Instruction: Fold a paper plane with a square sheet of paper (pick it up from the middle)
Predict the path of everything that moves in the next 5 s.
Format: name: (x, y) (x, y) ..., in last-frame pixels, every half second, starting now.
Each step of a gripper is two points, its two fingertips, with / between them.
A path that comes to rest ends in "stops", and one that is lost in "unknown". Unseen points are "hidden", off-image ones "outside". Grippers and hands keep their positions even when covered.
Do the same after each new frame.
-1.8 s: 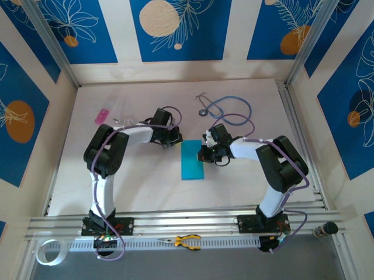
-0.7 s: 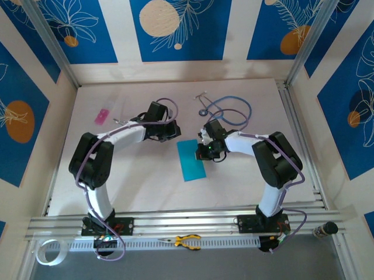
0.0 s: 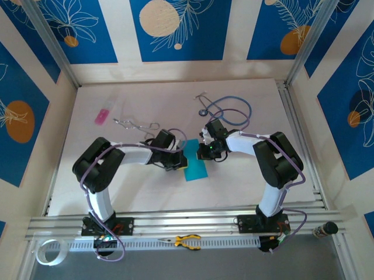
robot's left gripper: (187, 166)/(187, 166) (187, 166)/(188, 166) (188, 176)/(190, 176) (188, 167)/(189, 166) (188, 143)/(189, 142) (185, 147)/(186, 147) (184, 148)/(186, 147) (185, 148)/(186, 147) (186, 148)/(187, 147) (188, 146)/(190, 146) (189, 146)/(190, 146)
robot's right gripper: (200, 158)/(200, 158) (200, 158)/(200, 158) (200, 158)/(200, 158) (198, 153)/(203, 153) (209, 158)/(214, 160) (205, 167)/(210, 170) (204, 171)/(210, 175) (204, 173)/(211, 176) (202, 170)/(207, 173) (201, 165)/(205, 168) (200, 167)/(205, 170)

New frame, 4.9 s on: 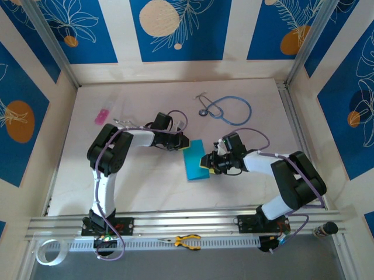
robot's left gripper: (189, 146)/(190, 146) (189, 146)/(190, 146) (190, 145)/(191, 145) (191, 145)/(192, 144) (191, 145)/(192, 144) (187, 141)/(193, 140) (189, 148)/(193, 147) (191, 157)/(193, 157) stops
robot's right gripper: (200, 165)/(205, 168) (199, 165)/(204, 168) (200, 164)/(204, 167) (201, 164)/(204, 166) (201, 163)/(204, 165) (202, 163)/(203, 163) (201, 164)/(203, 166) (200, 162)/(203, 165) (201, 161)/(204, 164) (202, 159)/(204, 160) (202, 160)/(203, 160)

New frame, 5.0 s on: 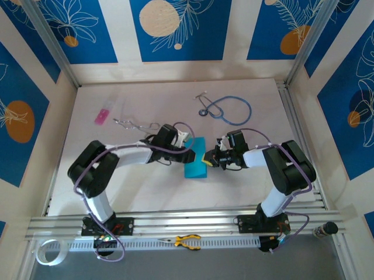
robot's left gripper: (189, 158)/(195, 159) (196, 168)/(204, 178) (198, 165)/(203, 172) (199, 167)/(202, 171) (200, 169)/(203, 172) (201, 169)/(201, 169) (203, 165)/(203, 166) (202, 166)/(202, 166) (200, 166)/(200, 166) (198, 163)/(198, 163) (194, 164)/(194, 165)
robot's right gripper: (202, 160)/(203, 160) (201, 159)/(201, 159) (201, 159)/(201, 160) (201, 159)/(202, 159) (201, 159)/(202, 160) (207, 151)/(212, 156) (213, 161)/(215, 163) (207, 173)/(207, 173) (207, 172)/(207, 172) stops

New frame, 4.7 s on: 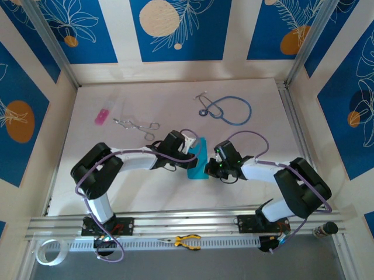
teal folded paper: (196, 158) (193, 159) (188, 155) stops
robot's left gripper: (196, 163)/(197, 163) (194, 165)/(194, 165) (194, 165)/(194, 165) (195, 164)/(196, 164) (194, 163)/(194, 163) (189, 161)/(190, 161) (187, 160)/(187, 160) stops
robot's right gripper: (207, 171)/(207, 171) (205, 171)/(205, 171) (202, 171)/(202, 171) (199, 167)/(200, 167) stops

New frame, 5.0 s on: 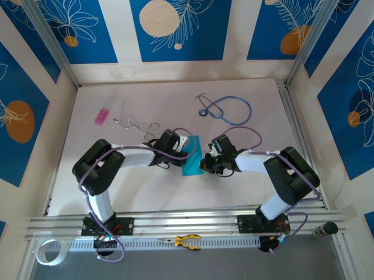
robot's right gripper: (201, 168)/(201, 168) (201, 168)/(202, 168) (201, 162)/(201, 162) (192, 160)/(193, 160) (192, 158)/(193, 158) (194, 157)/(194, 157) (203, 164)/(203, 164) (203, 167)/(203, 167) (202, 167)/(202, 167) (200, 163)/(200, 164) (193, 159)/(193, 159)

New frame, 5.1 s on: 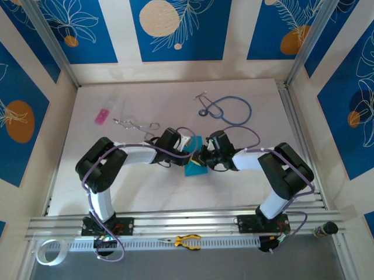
robot's left gripper: (188, 160)/(188, 160) (188, 160)/(188, 160) (188, 160)/(188, 160) (188, 160)/(188, 160) (188, 160)/(188, 160) (188, 160)/(188, 160) (188, 160)/(188, 160) (188, 160)/(188, 160) (184, 156)/(189, 158) (192, 158)/(193, 158) (195, 168)/(195, 168)
robot's right gripper: (192, 159)/(192, 159) (195, 162)/(195, 162) (198, 158)/(198, 158) (200, 159)/(200, 159) (201, 157)/(201, 157) (205, 154)/(205, 154) (204, 148)/(204, 149) (198, 159)/(198, 159) stops

